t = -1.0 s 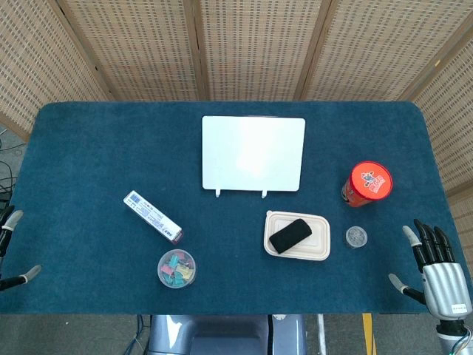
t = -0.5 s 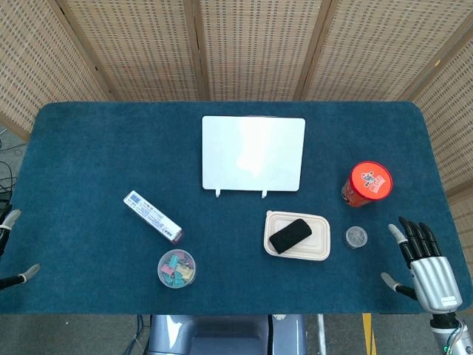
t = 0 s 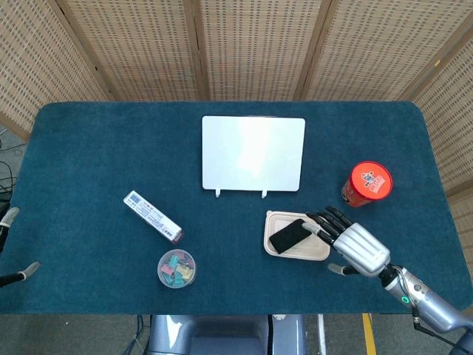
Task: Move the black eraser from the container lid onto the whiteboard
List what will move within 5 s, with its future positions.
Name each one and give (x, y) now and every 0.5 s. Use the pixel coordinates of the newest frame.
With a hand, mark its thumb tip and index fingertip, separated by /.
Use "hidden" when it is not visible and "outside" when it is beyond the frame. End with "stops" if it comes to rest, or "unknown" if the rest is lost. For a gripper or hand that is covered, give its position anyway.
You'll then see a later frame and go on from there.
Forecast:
black eraser: (290, 236) (290, 236) (290, 236) (287, 234) (278, 215) (269, 172) (260, 155) stops
left robot hand: (38, 263)/(18, 209) (41, 263)/(21, 208) (40, 262)/(20, 207) (39, 261)/(19, 207) (39, 260)/(19, 206) (38, 256)/(18, 202) (34, 253)/(12, 199) (33, 252)/(11, 198) (33, 252)/(11, 198) (35, 254)/(15, 200) (36, 255)/(16, 200)
right robot hand: (329, 266)/(303, 225) (299, 251)/(270, 220) (299, 249)/(272, 223) (294, 247)/(270, 225) (284, 229)/(263, 205) (272, 186)/(257, 160) (261, 170)/(247, 144) (256, 169)/(242, 143) (256, 169)/(241, 137) (282, 187)/(267, 144) (325, 214)/(315, 166)

